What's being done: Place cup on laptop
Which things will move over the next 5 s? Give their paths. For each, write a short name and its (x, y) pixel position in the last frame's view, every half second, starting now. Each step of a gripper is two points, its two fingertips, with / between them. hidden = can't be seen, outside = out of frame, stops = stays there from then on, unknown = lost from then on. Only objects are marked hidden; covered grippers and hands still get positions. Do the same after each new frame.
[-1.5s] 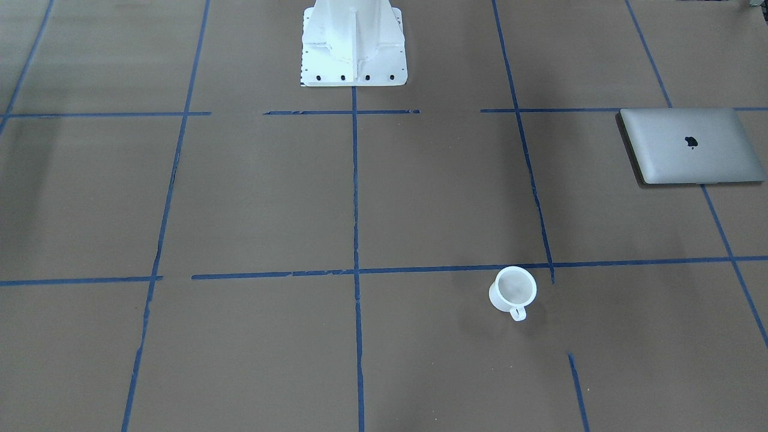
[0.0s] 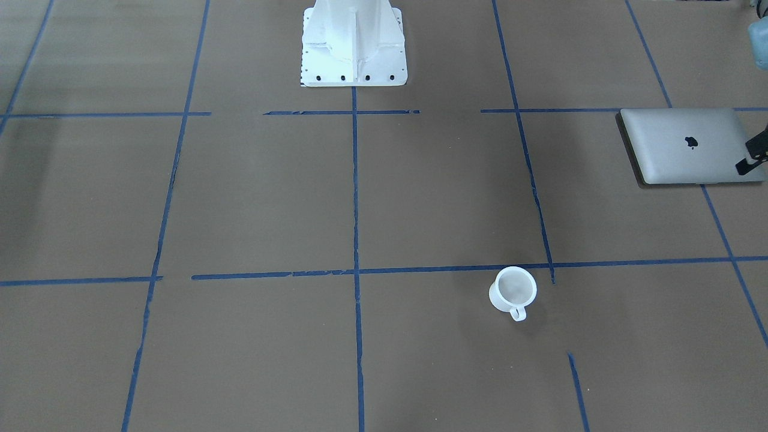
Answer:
white cup with handle: (512, 292) (512, 292) (512, 292) (512, 292) (512, 292) (512, 292) (515, 283) (530, 258) (572, 206) (634, 157) (667, 136)
robot's left gripper: outside/(738, 173) (665, 229)/(621, 227) (582, 267)/(541, 273) (545, 295)/(502, 303) (536, 302)/(495, 308) (532, 302)/(496, 308) (515, 305)/(507, 307) (532, 292)/(525, 293) (573, 240)/(566, 240) (641, 180)/(634, 180) (684, 150)/(677, 150)

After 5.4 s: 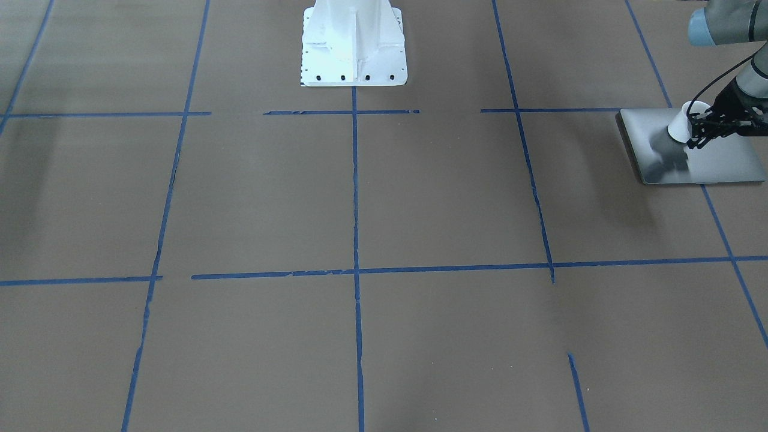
robot's left gripper: (695, 147)/(689, 146) (703, 147)/(697, 147) (704, 147)/(698, 147) (705, 147)/(698, 147) (715, 147)/(694, 147) (759, 142)/(720, 142) outside outside outside outside outside

